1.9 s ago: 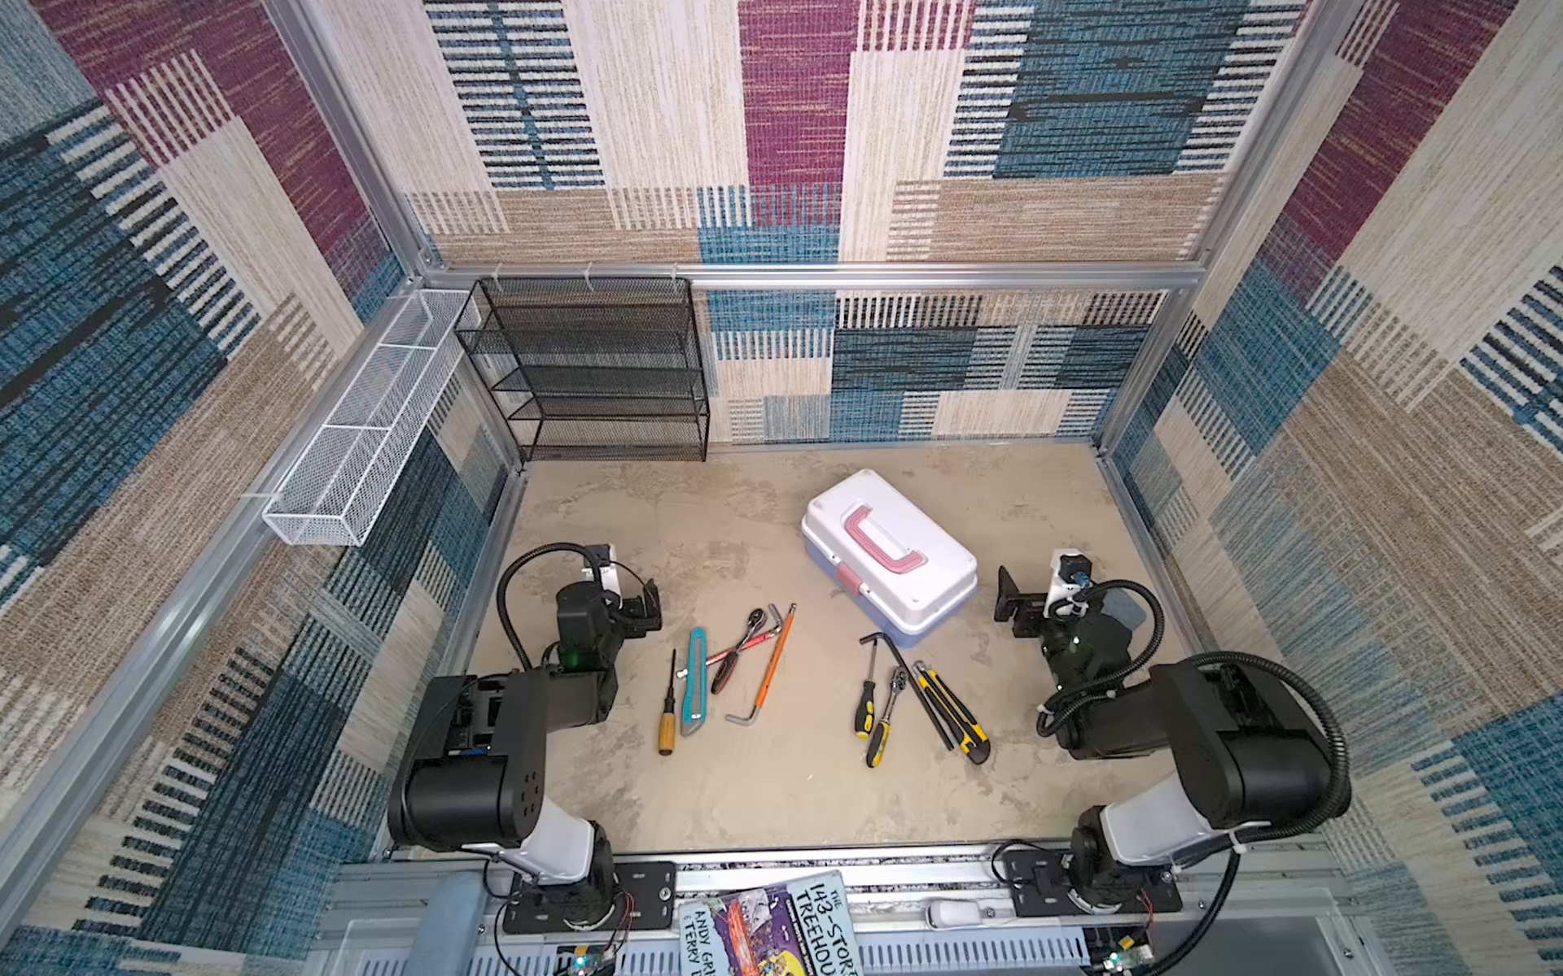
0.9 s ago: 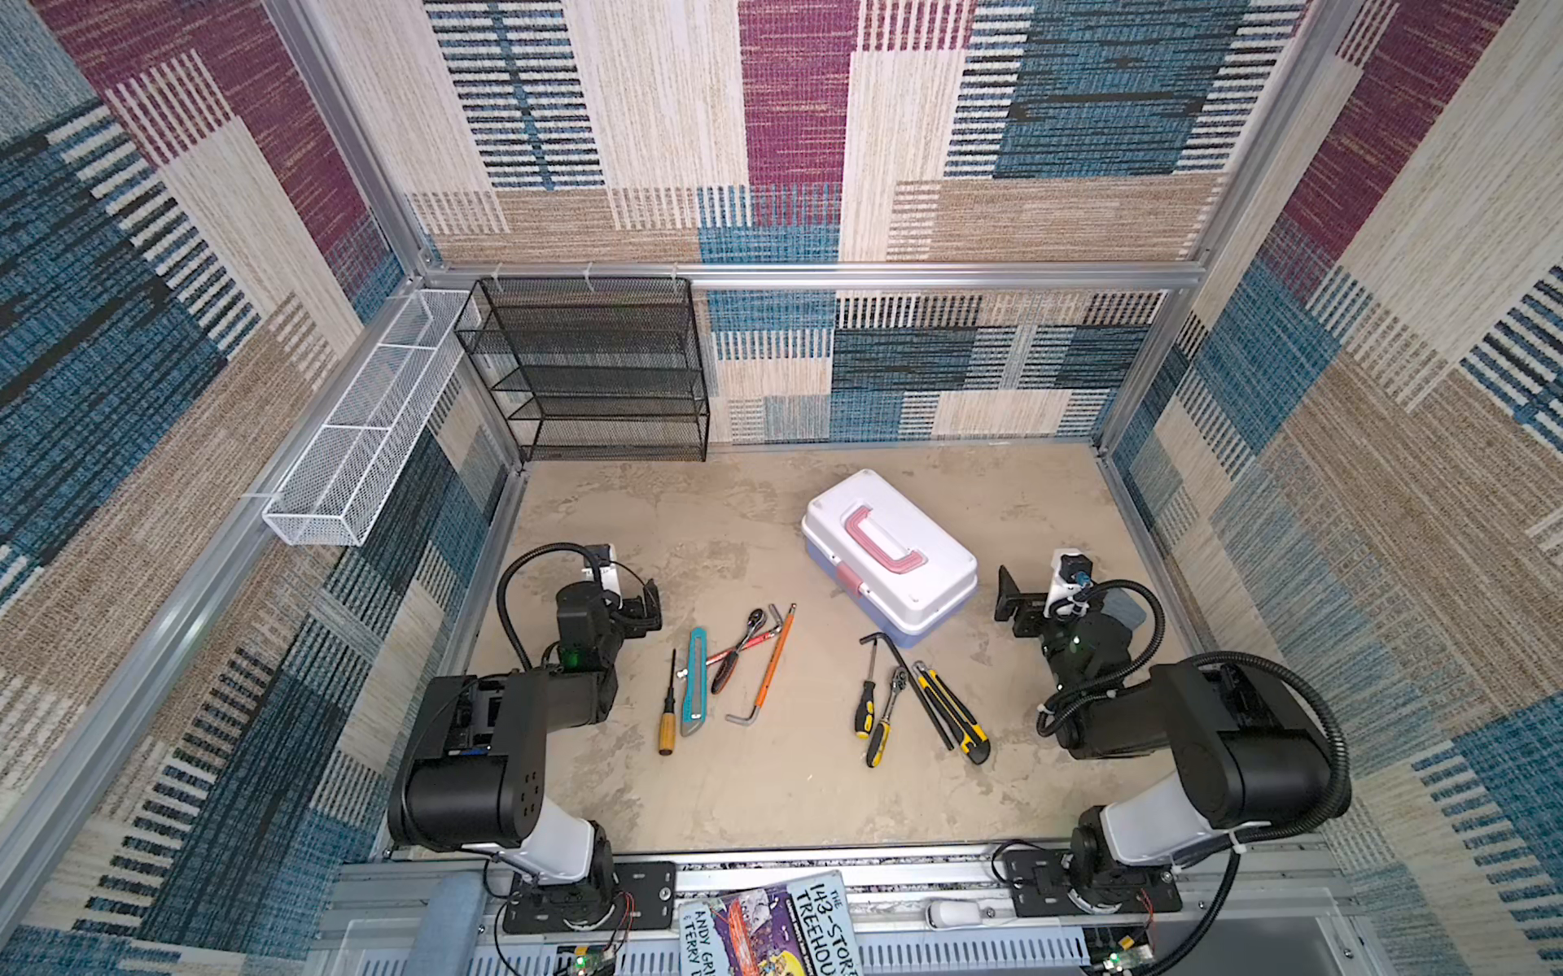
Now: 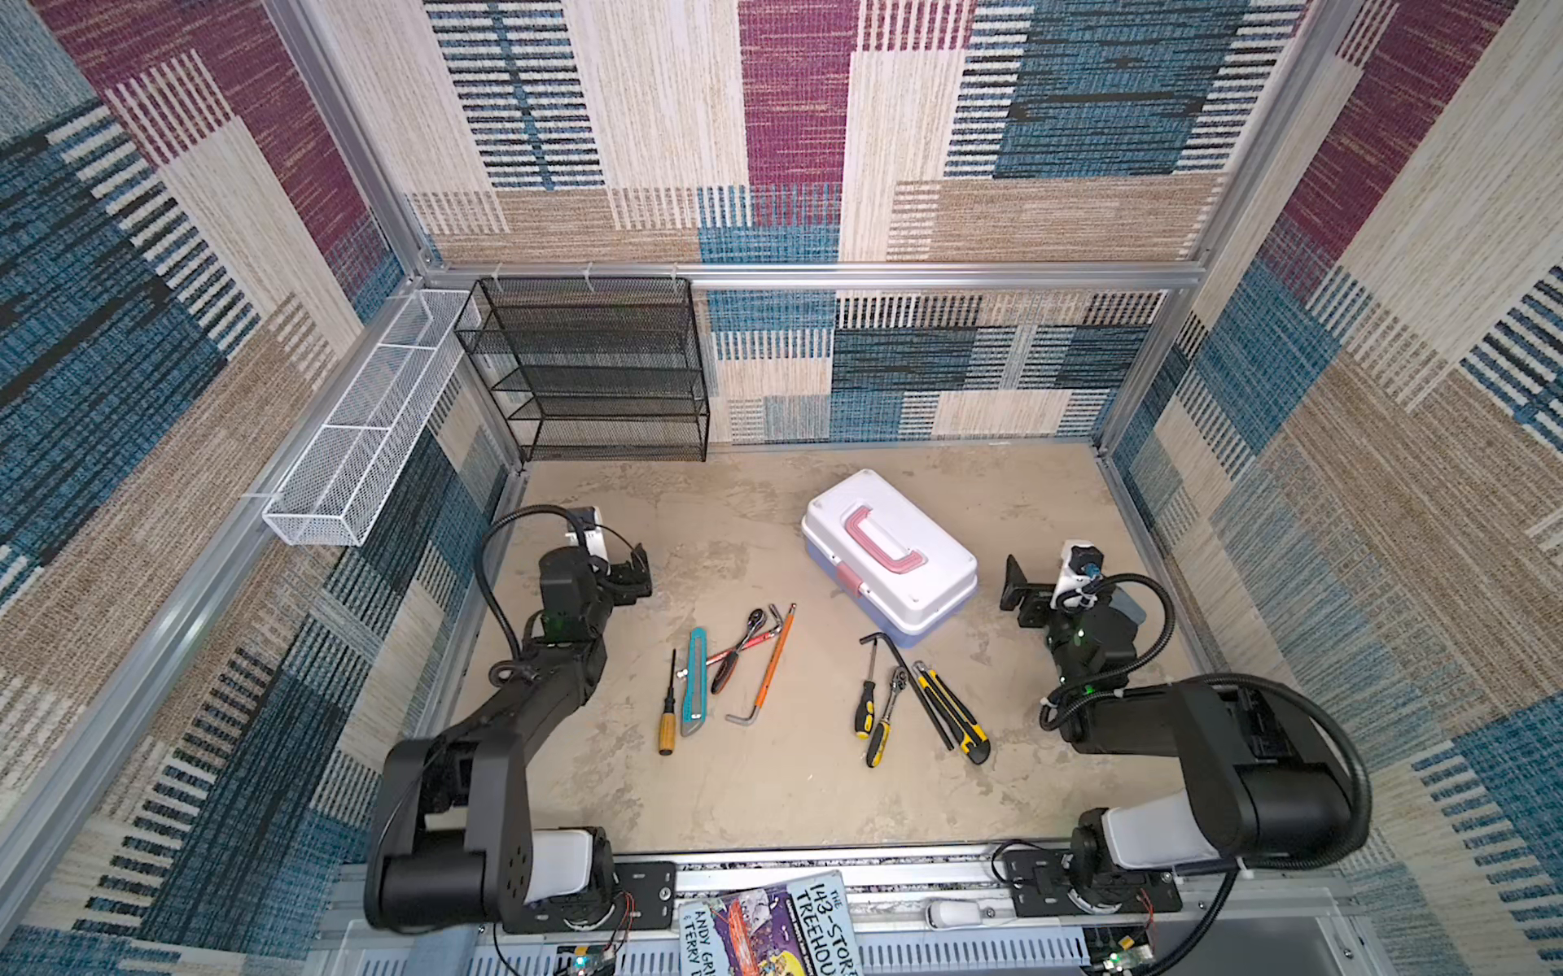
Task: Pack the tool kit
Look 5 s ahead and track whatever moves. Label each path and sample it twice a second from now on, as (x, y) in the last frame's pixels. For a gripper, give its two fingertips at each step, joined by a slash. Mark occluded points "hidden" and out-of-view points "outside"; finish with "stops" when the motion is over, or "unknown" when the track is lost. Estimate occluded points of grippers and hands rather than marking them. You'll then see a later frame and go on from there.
robot's left gripper: (578, 554)/(638, 549) (636, 590)/(688, 584) (742, 614)/(787, 620) (789, 618)/(827, 625) (815, 601)/(850, 607) (840, 572)/(873, 576) (834, 570)/(867, 570) (833, 574)/(865, 568) (847, 567)/(874, 553) (853, 563)/(876, 544) (858, 553)/(875, 531)
robot's right gripper: (1012, 557)/(1075, 559) (991, 530)/(1050, 520) (907, 524)/(958, 497) (888, 533)/(933, 501) (884, 532)/(918, 502) (888, 527)/(921, 502) (886, 518)/(921, 500) (896, 515)/(929, 501) (904, 514)/(936, 505) stops

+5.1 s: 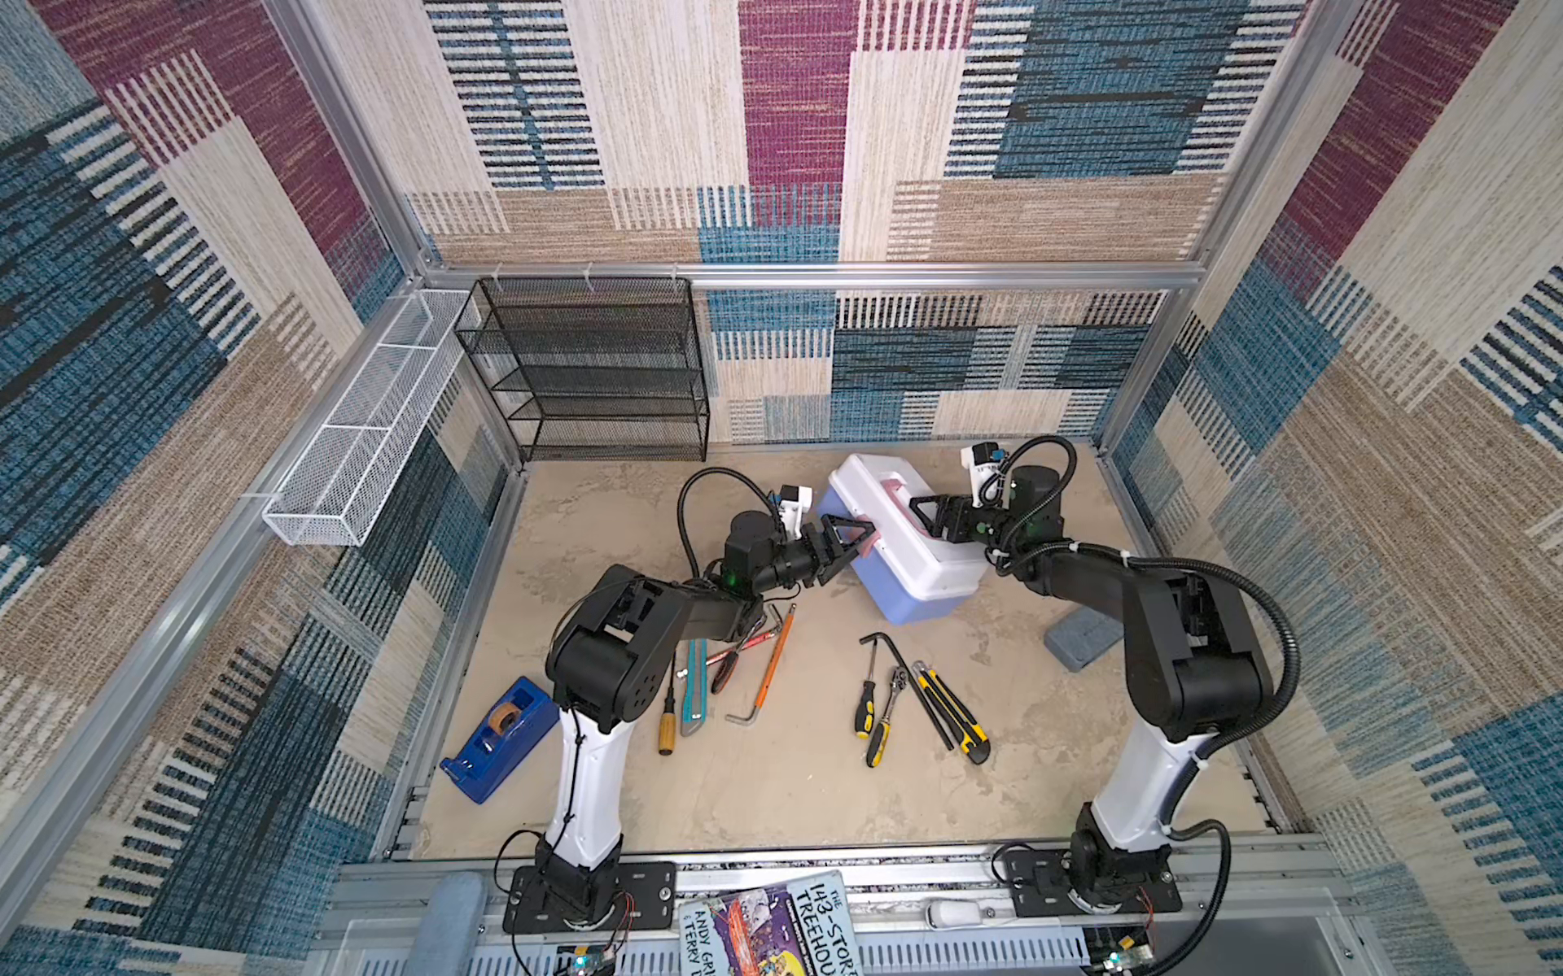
white and blue toolbox: (904, 537) (906, 530) (902, 527) (886, 537) (880, 543) (872, 547) (883, 544) (911, 530) stops
robot's left gripper: (860, 550)/(875, 528) (866, 541)/(873, 517) (865, 530)/(868, 507) (869, 517)/(869, 498) (823, 514)/(824, 493) (819, 532)/(828, 511) (836, 545)/(844, 533) (848, 548)/(856, 536) (839, 553)/(848, 540) (847, 551)/(857, 538) (860, 555)/(871, 542)
robot's right gripper: (909, 510)/(938, 509) (914, 506)/(943, 508) (916, 505)/(944, 508) (913, 516)/(937, 520) (908, 533)/(931, 539) (908, 534)/(930, 541) (910, 517)/(933, 524) (914, 499)/(937, 504) (916, 499)/(939, 503) (922, 501)/(948, 505) (926, 517)/(951, 520)

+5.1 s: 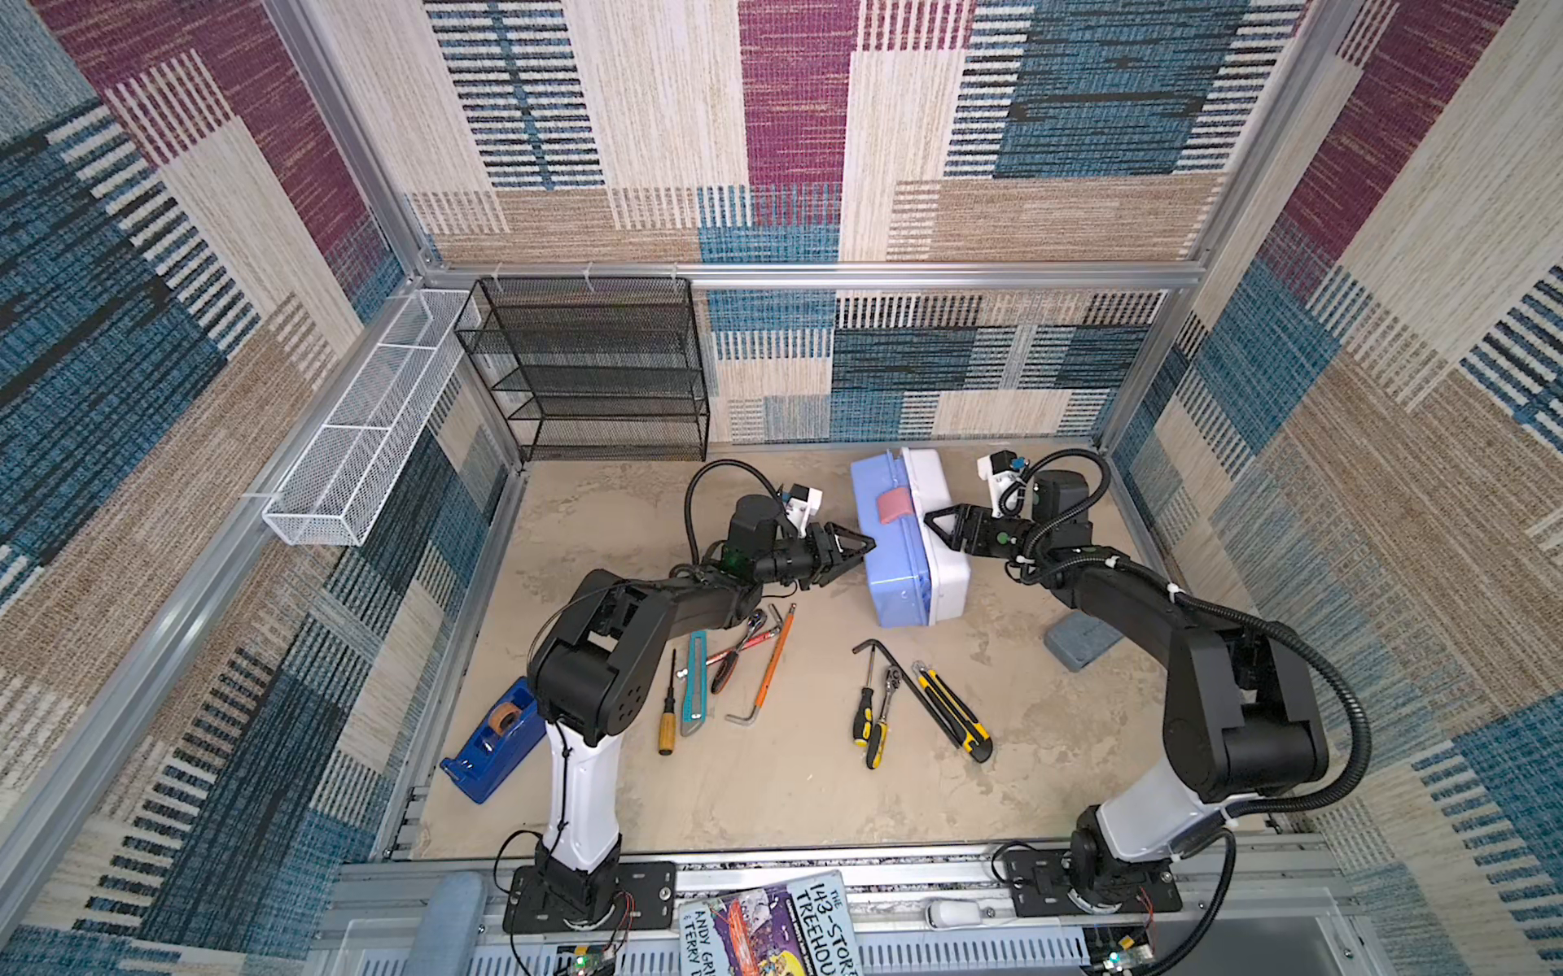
white and blue toolbox: (909, 537) (904, 535) (895, 541) (894, 542) (891, 543) (886, 545) (881, 548) (872, 563) (873, 565) (879, 559) (884, 552)
black and yellow screwdriver: (864, 700) (864, 700) (864, 700) (864, 700) (864, 700) (864, 700) (864, 700) (856, 720) stops
robot's left gripper: (863, 556)/(874, 543) (867, 559)/(875, 549) (844, 590)/(853, 579) (819, 593)/(830, 580) (810, 590)/(833, 576) (784, 598)/(825, 589) (764, 595)/(819, 591) (765, 589)/(820, 588) (826, 565)/(862, 560) (857, 551)/(877, 543) (865, 539)/(879, 531)
robot's right gripper: (925, 518)/(950, 521) (912, 520)/(933, 524) (886, 520)/(907, 522) (892, 505)/(927, 503) (897, 522)/(942, 509) (888, 528)/(926, 513) (886, 531)/(921, 517) (875, 536)/(905, 531) (888, 535)/(912, 537) (896, 530)/(920, 538) (901, 524)/(926, 534)

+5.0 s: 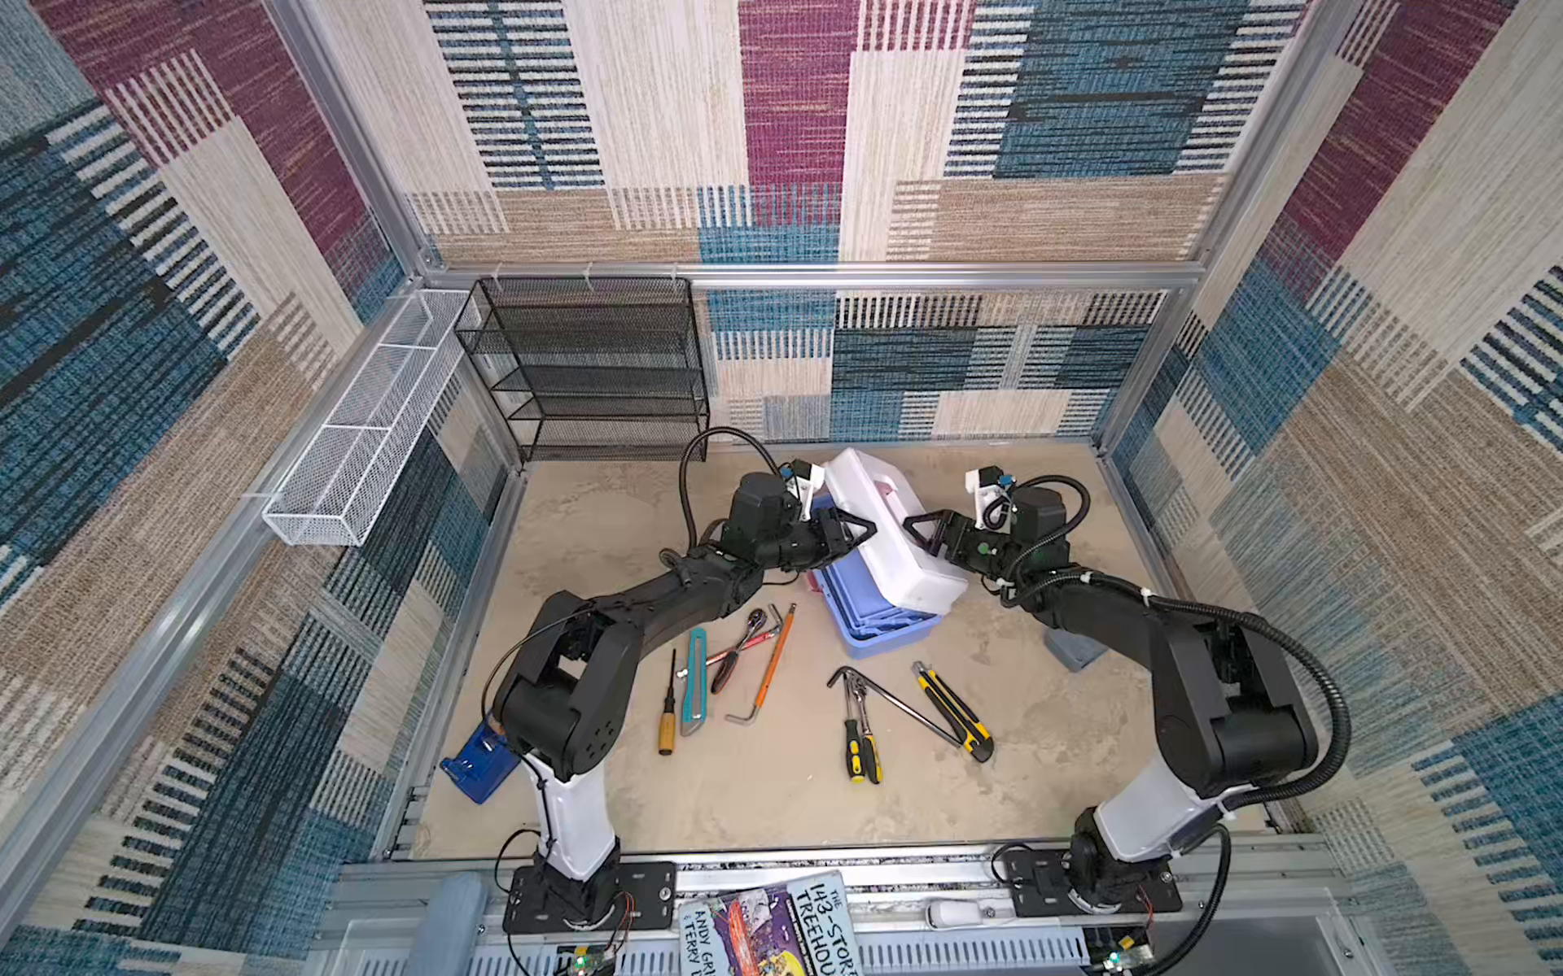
white and blue toolbox: (884, 551) (877, 541) (852, 539) (846, 530) (845, 520) (852, 525) (863, 538) (869, 545) (867, 547) (859, 539) (857, 529)
robot's left gripper: (865, 538)/(879, 530) (881, 508)/(890, 501) (894, 503)/(900, 499) (901, 501)/(906, 497) (912, 503)/(917, 500) (913, 498)/(919, 496) (922, 512)/(934, 513) (902, 514)/(937, 517) (836, 546)/(875, 547) (865, 552)/(900, 551) (882, 545)/(917, 541)
robot's right gripper: (902, 523)/(926, 534) (905, 508)/(940, 521) (914, 519)/(957, 528) (960, 526)/(1016, 537) (979, 544)/(1037, 557) (984, 546)/(1043, 559) (989, 552)/(1047, 564) (991, 556)/(1050, 568) (969, 552)/(1017, 560) (949, 533)/(991, 541) (948, 508)/(990, 518)

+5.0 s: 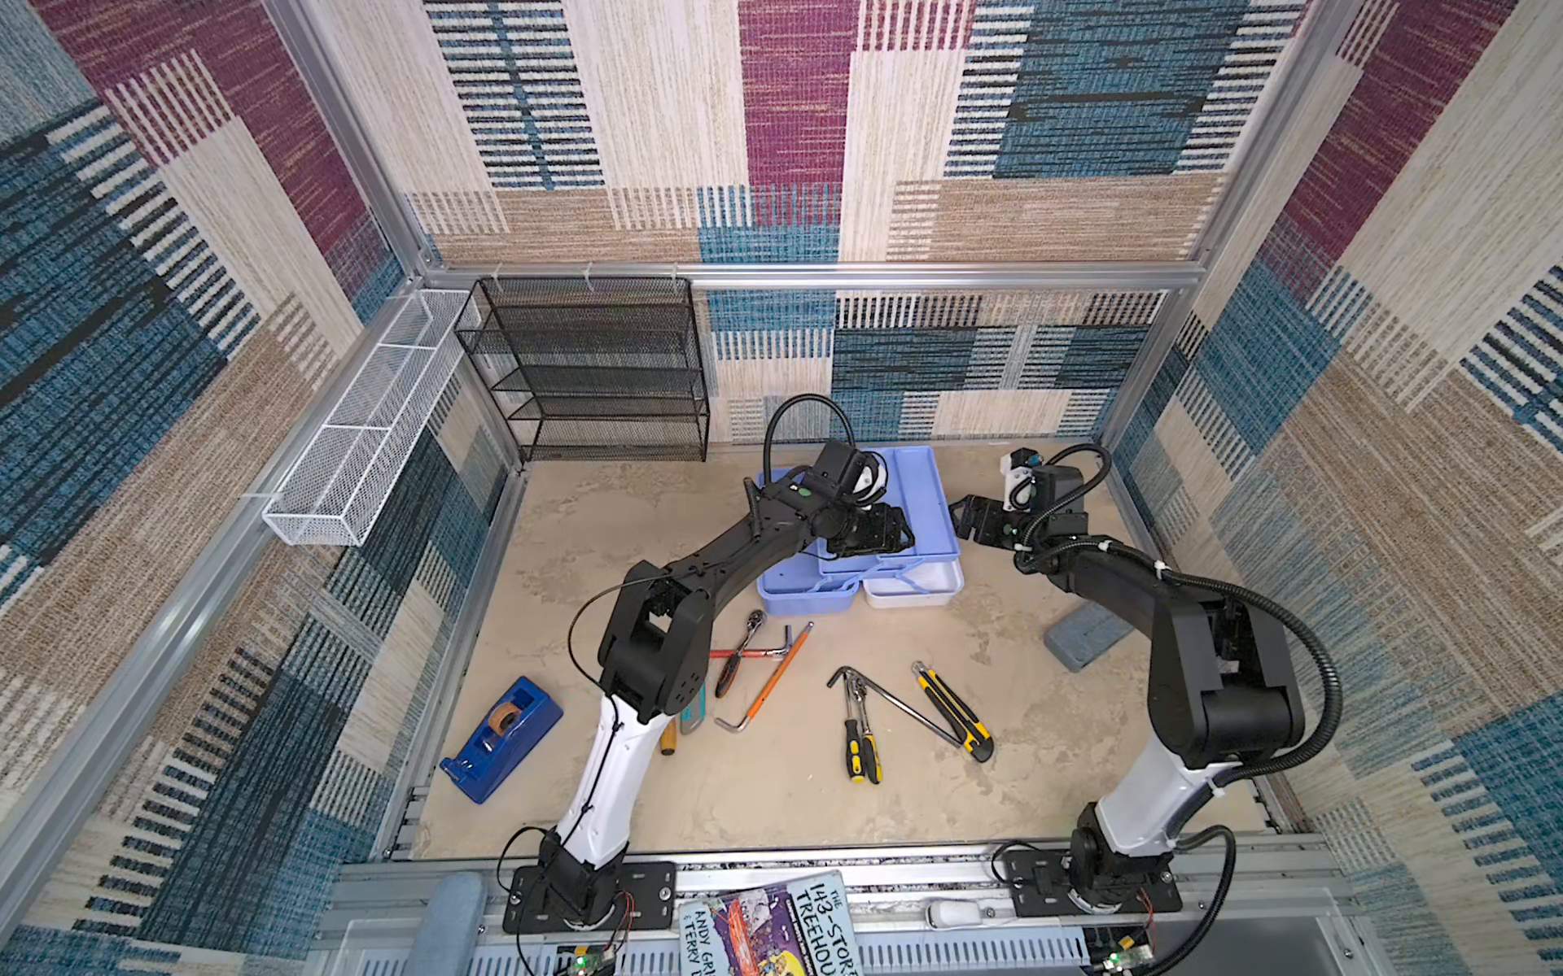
yellow-handled ratchet wrench: (867, 732) (867, 732) (867, 732) (867, 732) (867, 732) (867, 732) (867, 731) (867, 729) (870, 724) (881, 698) (898, 643)
robot's left gripper: (882, 545)/(917, 541) (868, 537)/(915, 534) (812, 560)/(866, 561) (754, 598)/(810, 598) (725, 626)/(782, 622) (715, 635)/(771, 630) stops
robot's right gripper: (948, 508)/(990, 518) (962, 538)/(1013, 546) (934, 590)/(975, 591) (872, 680)/(903, 677) (858, 709)/(880, 707) (858, 714)/(876, 713) (851, 711)/(867, 708) (849, 707)/(860, 705) (859, 708)/(866, 707) (861, 689)/(867, 689) (886, 625)/(892, 624)

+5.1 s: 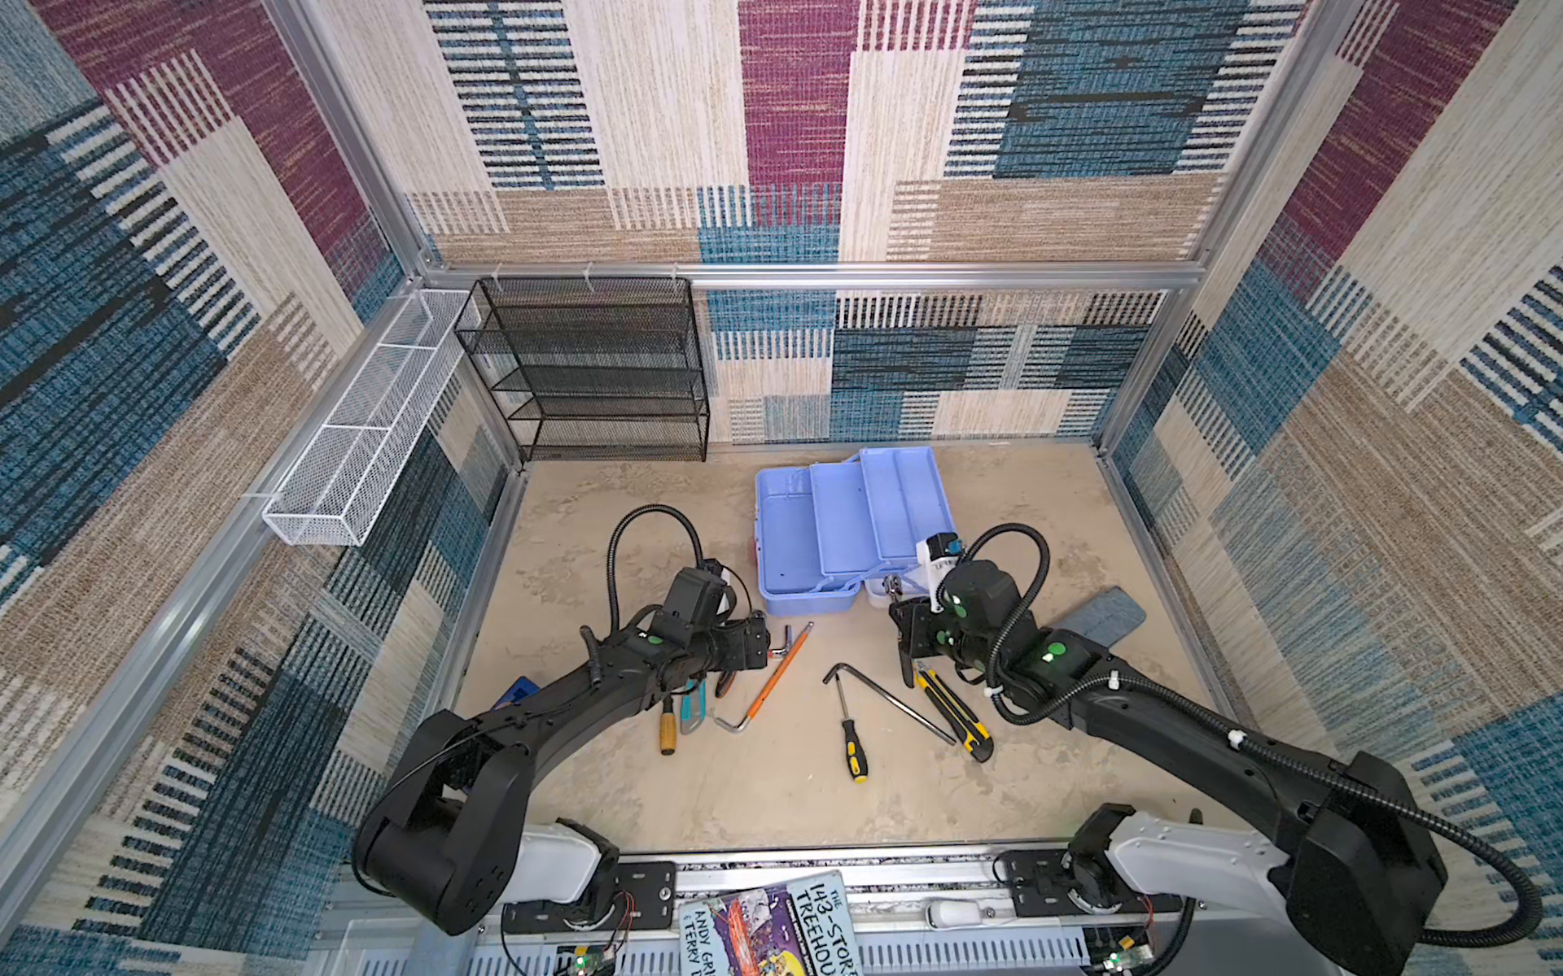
yellow-handled ratchet wrench: (901, 632) (908, 562) (894, 517) (884, 508) (886, 513) (893, 515) stops
red-handled ratchet wrench: (738, 654) (738, 654) (738, 654) (738, 654) (738, 654) (738, 654) (738, 654) (740, 654) (742, 654) (766, 614) (790, 574)
robot's left gripper: (712, 642)/(768, 639) (717, 644)/(770, 642) (717, 643)/(770, 641) (720, 642)/(770, 640) (724, 642)/(772, 640) (729, 636)/(773, 635) (738, 631)/(766, 633) (740, 641)/(758, 643) (747, 643)/(755, 643) (745, 640)/(753, 640) (745, 617)/(753, 616)
robot's right gripper: (890, 610)/(897, 609) (900, 535)/(906, 534) (881, 497)/(887, 496) (874, 488)/(880, 488) (872, 490)/(885, 491) (870, 490)/(892, 490) (880, 499)/(910, 498) (889, 507)/(921, 505) (891, 506)/(923, 504) (900, 515)/(939, 512) (931, 514)/(985, 515)

